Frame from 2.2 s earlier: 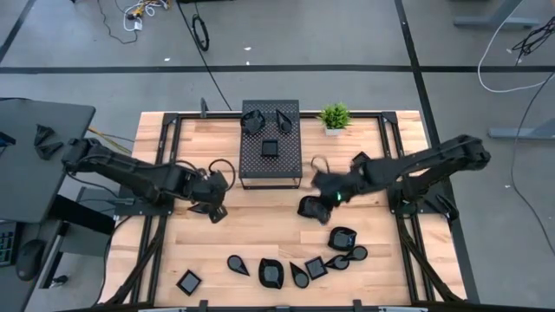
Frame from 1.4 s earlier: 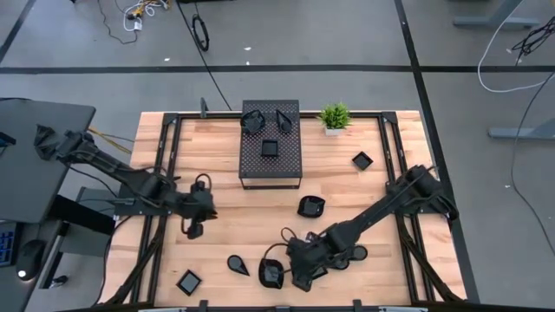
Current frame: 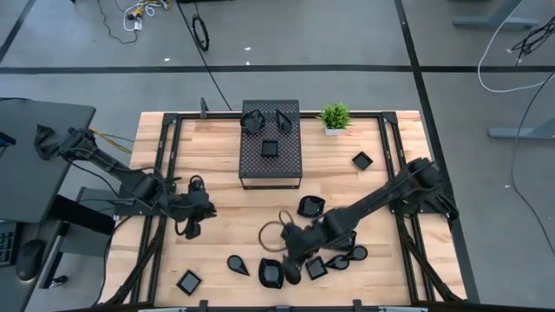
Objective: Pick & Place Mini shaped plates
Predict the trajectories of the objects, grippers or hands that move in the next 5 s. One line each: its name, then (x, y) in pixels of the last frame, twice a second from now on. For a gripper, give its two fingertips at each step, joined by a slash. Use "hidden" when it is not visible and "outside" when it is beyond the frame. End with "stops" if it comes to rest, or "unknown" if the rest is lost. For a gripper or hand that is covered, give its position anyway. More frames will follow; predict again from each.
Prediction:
black teardrop-shaped plate: (291, 271) (286, 192) (287, 136) (287, 119) (285, 121) (284, 122) stops
robot's left gripper: (216, 213)/(216, 216) (219, 205)/(219, 209) (224, 186)/(226, 188) (229, 164)/(231, 166) stops
robot's right gripper: (288, 261)/(288, 261) (282, 184)/(282, 184) (289, 113)/(289, 113) (285, 110)/(285, 110) (283, 111)/(284, 109) (292, 133)/(293, 130) (288, 131)/(288, 130) (294, 111)/(294, 111) (292, 121)/(292, 121) (293, 125)/(293, 124) (309, 138)/(309, 137)

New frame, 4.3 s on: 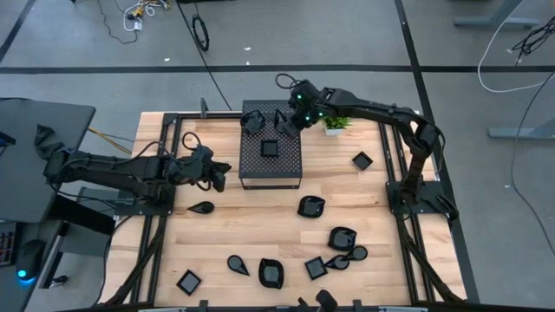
black leaf-shaped plate: (343, 238) (343, 238) (343, 238) (341, 239) (338, 241) (334, 243) (319, 231) (285, 198) (258, 171) stops
robot's left gripper: (230, 165)/(232, 167) (230, 165)/(231, 166) (228, 162)/(230, 163) (231, 168)/(232, 170) (231, 169)/(233, 171) (230, 166)/(232, 168) (238, 168)/(239, 170) (247, 152)/(248, 154) (252, 160)/(255, 169) (254, 156)/(256, 161) (255, 159)/(255, 160)
robot's right gripper: (290, 126)/(290, 126) (303, 124)/(303, 124) (322, 167)/(322, 167) (357, 225)/(363, 222) (355, 241)/(363, 240) (349, 235)/(351, 234) (331, 233)/(331, 233) (297, 185)/(297, 185) (270, 157)/(270, 157) (270, 158)/(271, 157) (269, 158)/(274, 153)

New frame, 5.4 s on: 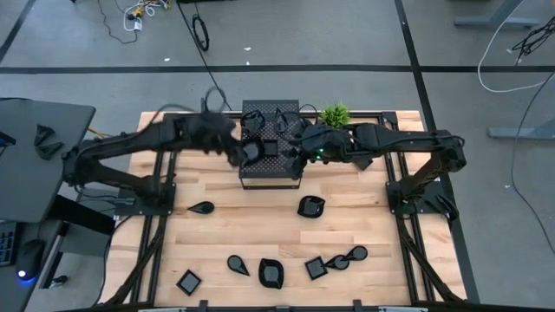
black leaf-shaped plate: (251, 151) (254, 121) stops
black square plate: (189, 283) (189, 283) (189, 283) (189, 283) (189, 283) (189, 283) (189, 283) (189, 283) (189, 283) (194, 286) (199, 290)
robot's left gripper: (245, 145)/(245, 146) (249, 119)/(249, 119) (246, 117)/(248, 118) (240, 109)/(244, 112) (224, 121)/(227, 125) (205, 144)/(208, 149) (212, 190)/(215, 194) (193, 254)/(197, 256) (181, 279)/(186, 281) (181, 277)/(187, 280) (188, 287)/(189, 288)
robot's right gripper: (282, 152)/(289, 143) (283, 151)/(288, 144) (284, 147)/(289, 141) (284, 146)/(289, 141) (280, 149)/(285, 143) (269, 153)/(274, 148) (274, 155)/(278, 149) (289, 168)/(292, 161) (291, 170)/(292, 162) (291, 170)/(292, 162) (299, 168)/(300, 160)

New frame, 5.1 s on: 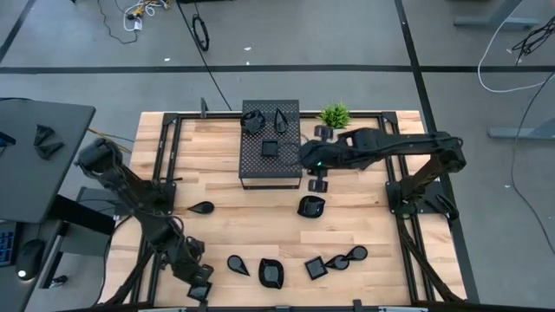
black square plate: (199, 290) (231, 227) (263, 163) (273, 141) (270, 146) stops
robot's left gripper: (192, 287)/(192, 287) (235, 226)/(235, 226) (265, 145)/(265, 145) (264, 140)/(264, 140) (263, 140)/(265, 140) (262, 139)/(266, 140) (262, 143)/(265, 145) (249, 185)/(253, 188) (237, 227)/(237, 227) (231, 230)/(232, 230) (231, 228)/(231, 228)
robot's right gripper: (304, 164)/(305, 156) (322, 156)/(324, 148) (350, 177)/(353, 170) (341, 182)/(343, 176) (338, 181)/(340, 175) (338, 181)/(340, 175) (338, 179)/(339, 172) (333, 184)/(334, 176) (348, 223)/(348, 216) (354, 254)/(351, 245) (356, 253)/(353, 247)

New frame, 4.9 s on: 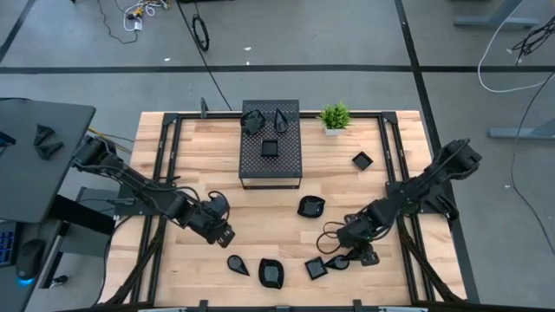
black teardrop-shaped plate: (356, 253) (353, 253) (324, 221) (298, 174) (283, 128) (283, 120) stops
robot's left gripper: (231, 228)/(231, 228) (232, 224)/(232, 225) (239, 214)/(240, 214) (249, 207)/(249, 208) (250, 205)/(250, 206) (250, 196)/(251, 197) stops
robot's right gripper: (356, 254)/(354, 247) (355, 250)/(355, 249) (340, 241)/(340, 241) (298, 168)/(298, 168) (285, 123)/(285, 123) (287, 121)/(287, 120) (285, 118)/(287, 118) (280, 129)/(284, 126) (285, 134)/(286, 134) (282, 136)/(283, 136) (296, 144)/(296, 144)

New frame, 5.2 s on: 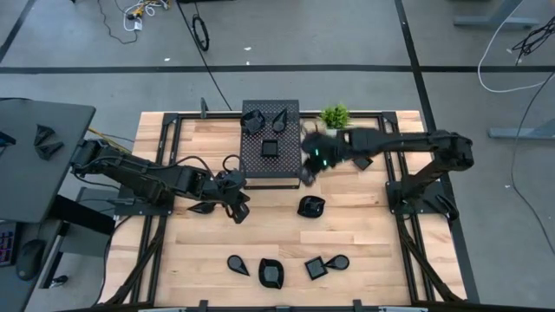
black leaf-shaped plate: (311, 206) (311, 206) (310, 205) (309, 203) (310, 203) (305, 201) (293, 198) (281, 194) (274, 185) (270, 173) (266, 160)
robot's left gripper: (249, 199)/(250, 199) (250, 199)/(251, 199) (249, 205)/(250, 206) (250, 202)/(250, 203) (250, 202)/(251, 203) (250, 201)/(251, 202) (272, 193)/(272, 194) (271, 179)/(275, 190) (273, 180)/(275, 186) (273, 183)/(274, 184) (269, 173)/(270, 173)
robot's right gripper: (302, 166)/(302, 166) (332, 220)/(334, 219) (318, 214)/(327, 215) (316, 214)/(320, 214) (315, 208)/(321, 210) (317, 210)/(318, 210) (305, 201)/(305, 200) (292, 191)/(292, 191) (289, 189)/(289, 189) (292, 195)/(296, 192) (303, 185)/(309, 177)

